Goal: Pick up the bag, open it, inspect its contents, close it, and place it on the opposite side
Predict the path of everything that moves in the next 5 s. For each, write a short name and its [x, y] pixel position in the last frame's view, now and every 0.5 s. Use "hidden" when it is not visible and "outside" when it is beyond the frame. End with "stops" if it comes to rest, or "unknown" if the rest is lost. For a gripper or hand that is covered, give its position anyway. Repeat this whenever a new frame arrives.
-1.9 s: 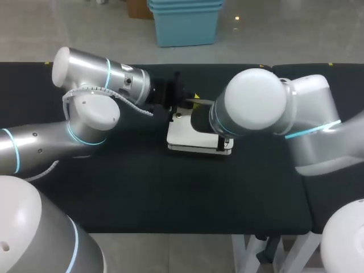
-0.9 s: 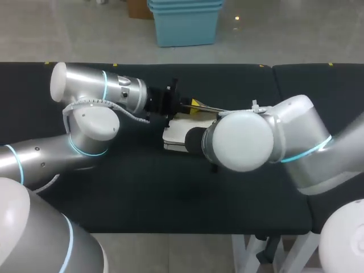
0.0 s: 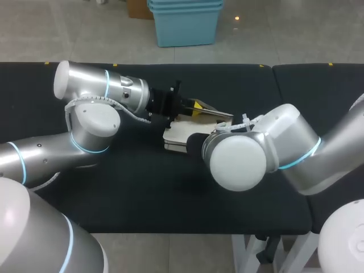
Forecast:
robot's left gripper: [198, 109] [197, 111] [194, 117] [190, 110] [190, 109] [188, 122] [191, 126] [189, 121] [187, 117] [189, 121] [189, 123]

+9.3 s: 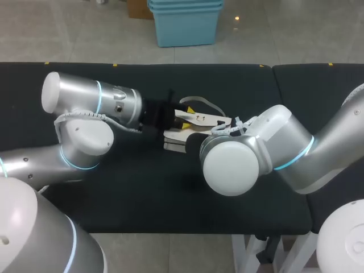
robot's left gripper: [189, 117] [190, 120] [189, 121] [193, 124] [188, 120] [184, 113] [176, 108] [169, 104] [165, 106] [168, 103] [172, 91]
robot's right gripper: [214, 143] [214, 143] [214, 143] [214, 143] [214, 143] [214, 143] [212, 142] [217, 131] [229, 124] [229, 120] [231, 108]

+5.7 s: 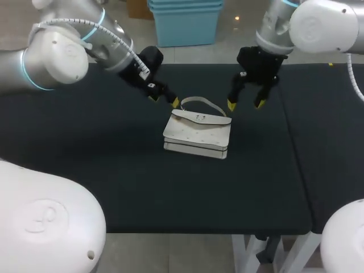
robot's left gripper: [165, 98] [163, 99] [164, 105] [168, 112] [171, 113] [172, 115] [171, 114] [174, 115] [175, 116] stops
robot's right gripper: [246, 105] [249, 104] [247, 107] [244, 116] [239, 120] [233, 123] [232, 122] [228, 123] [227, 125] stops

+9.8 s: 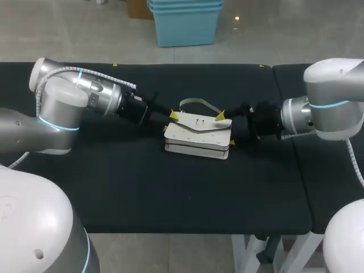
small white handbag: [198, 132] [197, 128] [198, 131] [198, 131] [198, 131] [198, 131] [201, 129] [203, 128] [220, 119] [241, 109] [253, 105]
robot's left gripper: [172, 122] [171, 119] [172, 118] [165, 117] [155, 115] [147, 113] [142, 112] [139, 109] [131, 104] [115, 95] [112, 89]
robot's right gripper: [224, 131] [225, 129] [228, 131] [235, 128] [237, 129] [232, 134] [233, 134] [234, 130] [243, 124] [272, 109] [282, 103]

